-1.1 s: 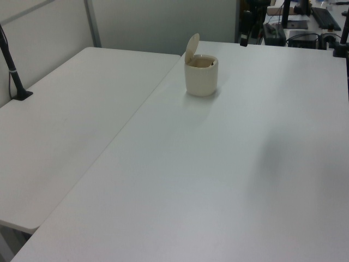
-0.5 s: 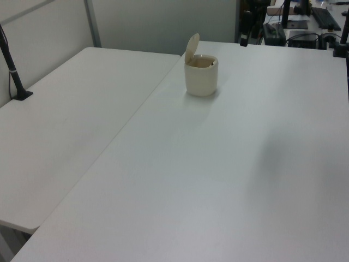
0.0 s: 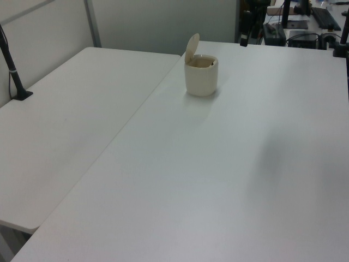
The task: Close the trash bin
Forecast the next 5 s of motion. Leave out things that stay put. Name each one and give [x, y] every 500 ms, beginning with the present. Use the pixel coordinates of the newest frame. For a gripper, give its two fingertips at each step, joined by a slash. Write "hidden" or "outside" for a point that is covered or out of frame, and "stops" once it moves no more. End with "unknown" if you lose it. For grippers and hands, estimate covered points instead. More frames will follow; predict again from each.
cream trash bin lid: [192, 48] [192, 48] [192, 48] [192, 48] [192, 48] [192, 48] [192, 48] [192, 48] [192, 49] [195, 51] [198, 58]
gripper: [254, 39]/[244, 46] [254, 38]/[244, 45] [244, 34]/[231, 40] [222, 27]/[212, 26] [202, 15]/[202, 15] [191, 19]/[191, 19] [186, 29]/[186, 29] [186, 36]/[186, 36] [189, 38]/[188, 38] [195, 44]/[195, 44] [200, 55]/[200, 55]

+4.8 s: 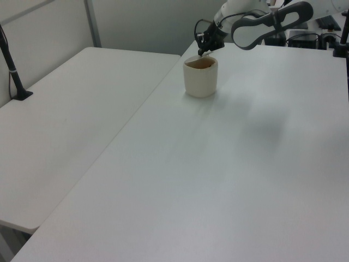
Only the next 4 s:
gripper: [199, 53]/[199, 53] [203, 57]/[203, 57] [205, 64]/[205, 64] [206, 66]/[205, 66] [206, 66]/[206, 66] [213, 52]/[212, 52] [239, 36]/[226, 37] [256, 28]/[237, 33] [254, 32]/[244, 41]

